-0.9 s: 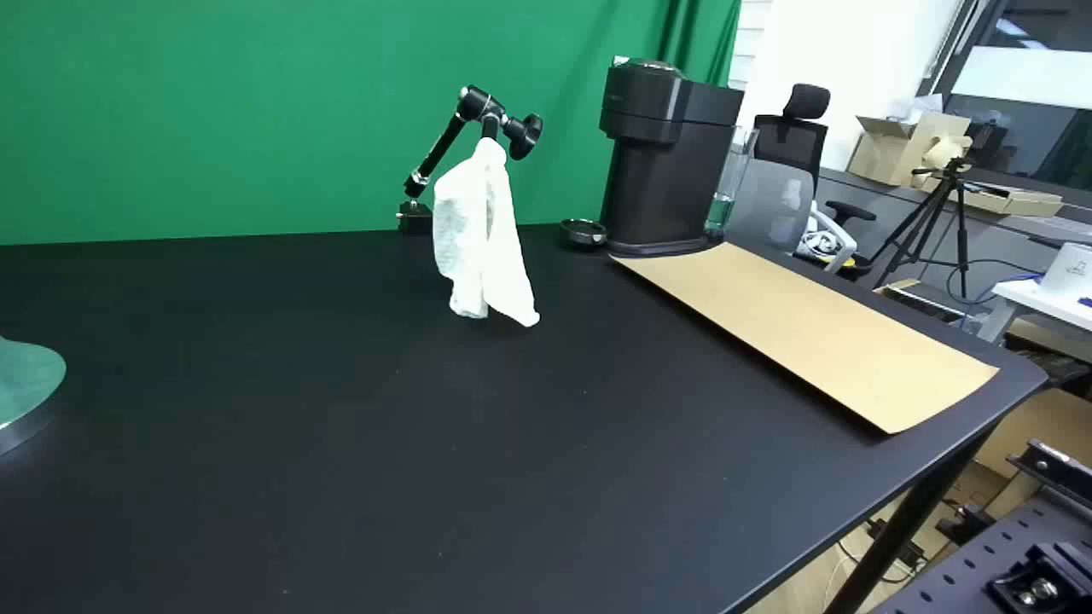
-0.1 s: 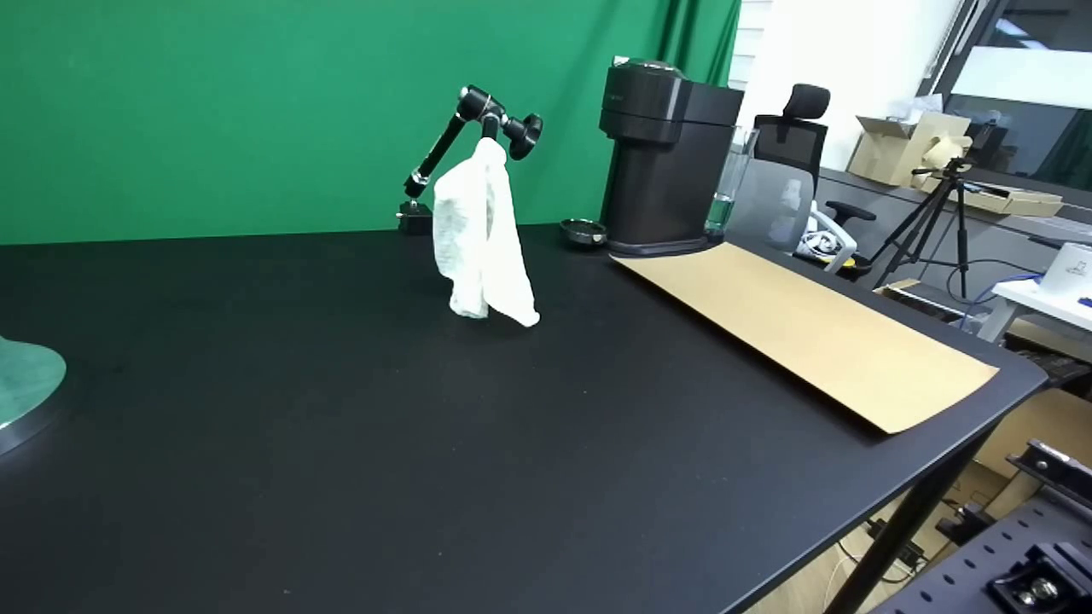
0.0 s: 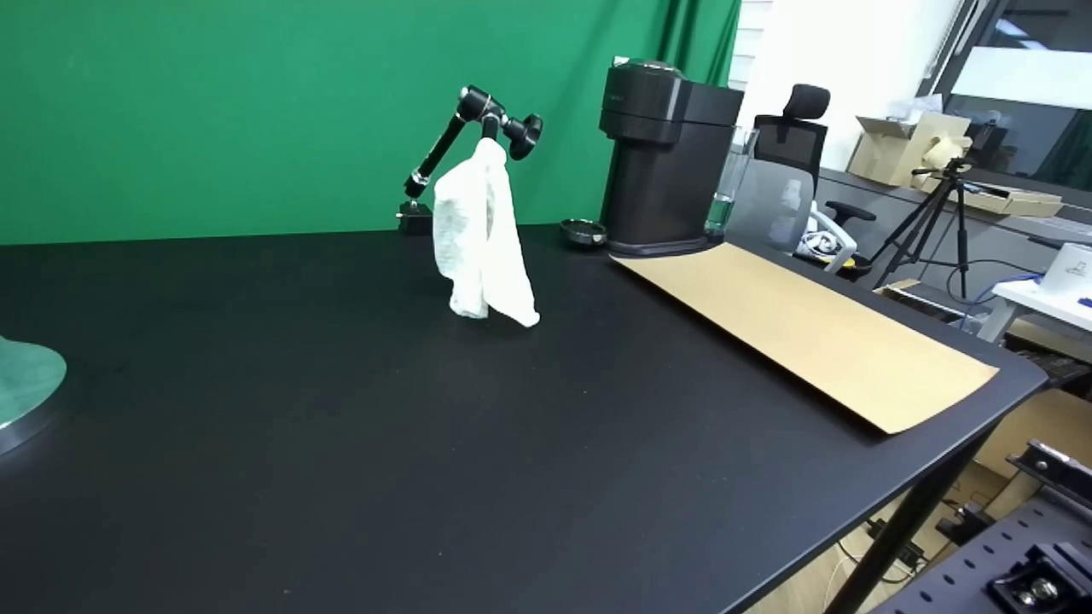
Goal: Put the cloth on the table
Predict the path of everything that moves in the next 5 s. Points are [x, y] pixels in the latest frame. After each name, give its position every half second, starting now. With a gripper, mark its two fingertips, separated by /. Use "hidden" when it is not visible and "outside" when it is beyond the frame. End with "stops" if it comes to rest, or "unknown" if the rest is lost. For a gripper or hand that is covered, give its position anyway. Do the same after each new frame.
white cloth: [481, 241] [481, 241] [481, 241] [481, 241] [481, 241] [481, 241] [481, 241] [481, 241] [481, 241] [483, 233] [474, 192]
black robot gripper: outside outside [639, 79]/[709, 104] [569, 84]/[640, 102] [536, 95]/[614, 119] [502, 106]/[587, 135] [472, 119]/[560, 151] [472, 142]/[525, 159] [476, 157]/[492, 161] [476, 143]/[485, 144] [485, 71]/[493, 72]

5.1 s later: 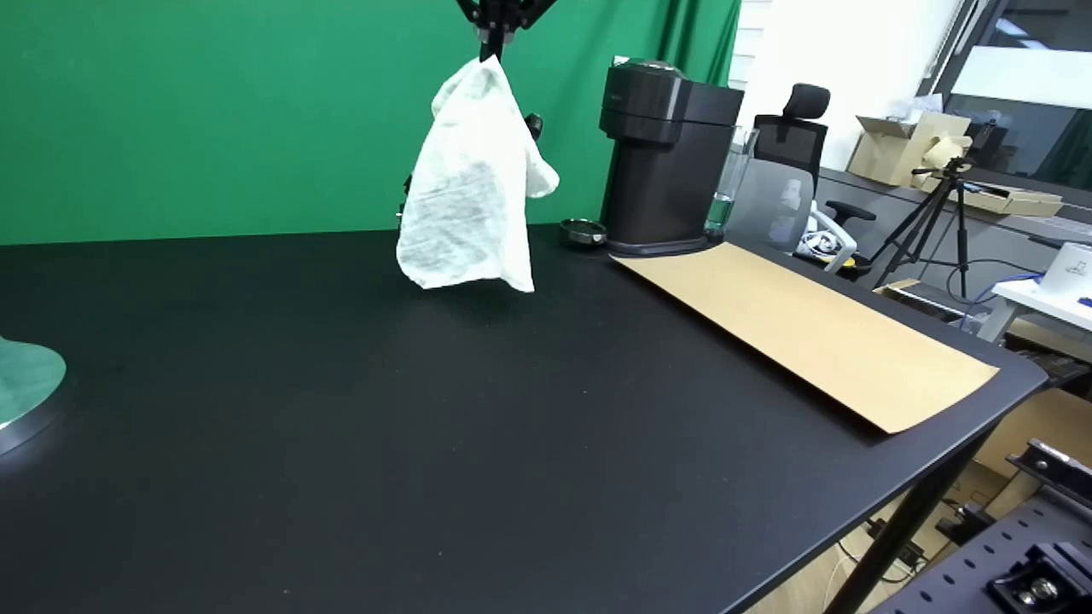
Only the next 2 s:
white cloth: [473, 186] [424, 210] [384, 238] [397, 298] [409, 358]
black robot gripper: [486, 61]/[495, 61] [438, 54]/[447, 55] [397, 54]/[413, 56] [407, 102]/[465, 107] [416, 150]/[517, 157]

